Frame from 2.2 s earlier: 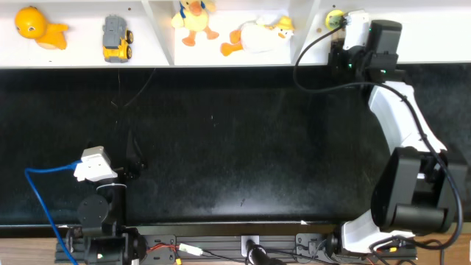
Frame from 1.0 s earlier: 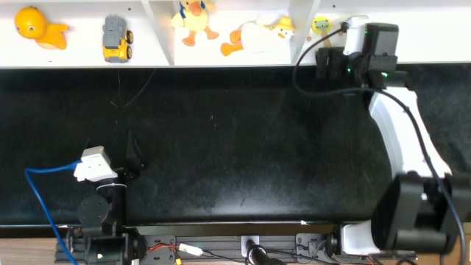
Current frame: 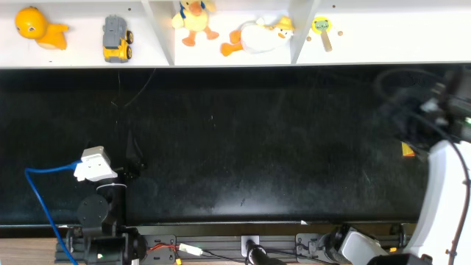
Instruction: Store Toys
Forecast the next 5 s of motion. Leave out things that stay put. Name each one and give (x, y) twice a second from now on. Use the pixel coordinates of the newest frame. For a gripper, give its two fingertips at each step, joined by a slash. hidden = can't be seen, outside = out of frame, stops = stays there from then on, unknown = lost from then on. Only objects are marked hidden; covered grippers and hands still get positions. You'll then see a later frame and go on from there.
multicolored puzzle cube: (417, 145) (417, 145) (417, 145) (417, 145) (413, 143) (411, 140) (409, 138) (414, 136) (434, 95) (431, 53) (412, 33)
robot's right gripper: (391, 112)/(418, 142) (441, 130)/(457, 169) (446, 134)/(458, 172) (430, 130)/(441, 165) (407, 116)/(420, 149) (407, 122)/(415, 146) (407, 129)/(412, 143) (412, 126)/(420, 139) (427, 83)/(442, 90) (412, 49)/(430, 47) (401, 30)/(417, 28)

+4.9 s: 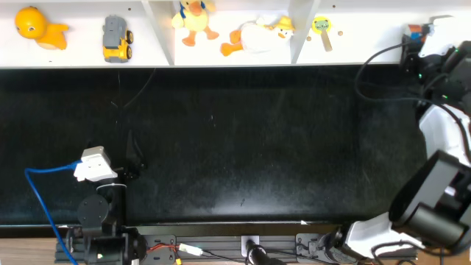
multicolored puzzle cube: (417, 37) (395, 18) (390, 25) (400, 30) (399, 39) stops
robot's right gripper: (405, 36)/(422, 33) (383, 18)/(398, 15) (376, 28)/(391, 25) (390, 33)/(405, 30) (381, 40)/(410, 35) (380, 44)/(417, 41) (386, 71)/(427, 76) (348, 89)/(392, 79) (300, 100)/(338, 84) (306, 92)/(348, 77) (309, 126)/(351, 113)

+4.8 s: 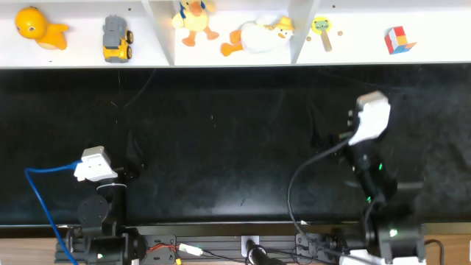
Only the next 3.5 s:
robot's right gripper: (311, 108)/(355, 95) (308, 140)/(350, 128) (309, 136)/(346, 130) stops

